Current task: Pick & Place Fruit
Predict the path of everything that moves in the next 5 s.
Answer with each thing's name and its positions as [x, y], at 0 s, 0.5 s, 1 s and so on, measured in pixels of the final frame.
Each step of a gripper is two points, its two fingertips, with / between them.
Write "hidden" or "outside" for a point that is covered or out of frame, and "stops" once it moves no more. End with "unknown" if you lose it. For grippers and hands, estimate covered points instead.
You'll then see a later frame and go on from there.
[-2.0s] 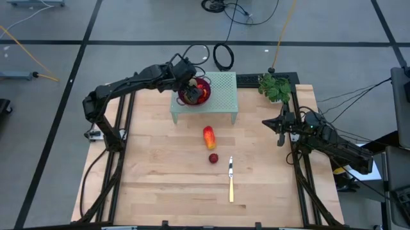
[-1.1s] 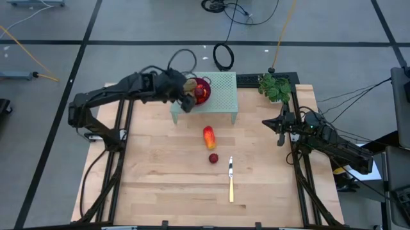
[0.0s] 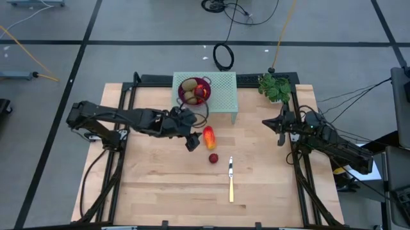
robot's left gripper: [195, 120]/[203, 132] [191, 120]/[197, 131] [176, 118]/[181, 128] [167, 117]/[172, 127] [161, 121]/[163, 133] [157, 125]/[157, 137] [156, 125]/[156, 138] [154, 127]/[154, 140] [152, 131]/[149, 143] stops
robot's right gripper: [262, 122]/[262, 122] [257, 123]/[257, 123] [248, 123]/[248, 123] [234, 133]/[234, 133] [218, 149]/[218, 149] [210, 161]/[210, 160] [211, 164]/[210, 158] [211, 161]/[210, 153] [213, 163]/[212, 154] stops

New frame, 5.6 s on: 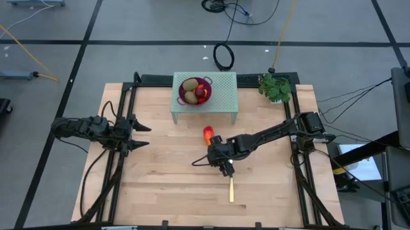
dark red plum: hidden hidden hidden hidden hidden [197, 135] [196, 118] [196, 95] [191, 90] stops
robot's right gripper: [215, 164]/[211, 153] [215, 164]/[211, 153] [214, 165]/[210, 154] [213, 164]/[211, 156] [210, 164]/[208, 155] [198, 147]/[198, 137] [192, 109]/[195, 98] [192, 95]/[195, 84] [187, 95]/[188, 85] stops

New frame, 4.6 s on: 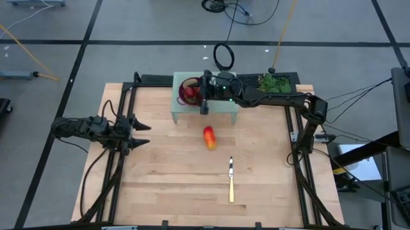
robot's right gripper: [186, 97]/[188, 86] [186, 95]/[187, 84] [186, 95]/[187, 85] [187, 94]/[188, 84] [187, 96]/[188, 85] [187, 95]/[189, 82] [185, 101]/[187, 88] [189, 121]/[191, 107] [194, 138]/[198, 124] [205, 151]/[208, 138] [204, 147]/[210, 137]

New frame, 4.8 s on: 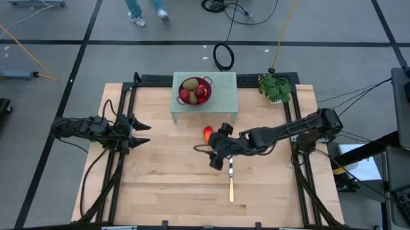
robot's right gripper: [205, 151]/[210, 139] [203, 141]/[211, 134] [198, 136]/[206, 129] [197, 137]/[206, 130] [204, 142]/[213, 137] [206, 135]/[215, 131] [207, 137]/[216, 132] [206, 137]/[215, 132] [204, 138]/[213, 133] stops

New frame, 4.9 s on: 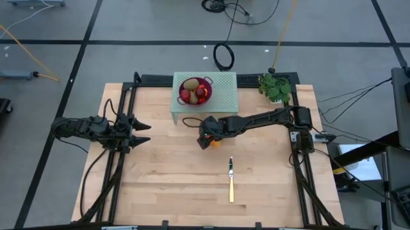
red-orange mango: [211, 137] [211, 137] [211, 137] [211, 137] [211, 137] [212, 137] hidden hidden [203, 111] [204, 83] [201, 80]
robot's left gripper: [151, 128]/[150, 139] [151, 128]/[150, 139] [151, 128]/[150, 139] [151, 128]/[150, 139] [151, 128]/[150, 139] [151, 128]/[150, 139] [151, 128]/[150, 139] [151, 128]/[150, 139] [151, 124]/[151, 135] [151, 124]/[151, 135] [149, 118]/[151, 129]
robot's right gripper: [202, 140]/[214, 132] [203, 141]/[213, 131] [204, 141]/[213, 130] [203, 140]/[212, 129] [206, 143]/[214, 131] [210, 142]/[215, 134] [209, 143]/[214, 136] [203, 144]/[208, 137] [202, 118]/[208, 112] [200, 86]/[207, 82] [198, 81]/[204, 77]

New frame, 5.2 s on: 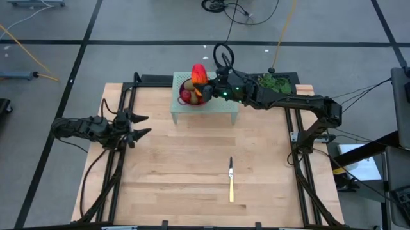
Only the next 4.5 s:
red-orange mango: [199, 79] [195, 83] [195, 84] stops
robot's right gripper: [195, 83]/[200, 81] [190, 88]/[196, 85] [191, 91]/[198, 87] [191, 92]/[198, 86] [191, 95]/[196, 88] [191, 95]/[197, 88] [192, 96]/[198, 88] [191, 95]/[199, 86] [191, 91]/[199, 82] [191, 91]/[199, 82]

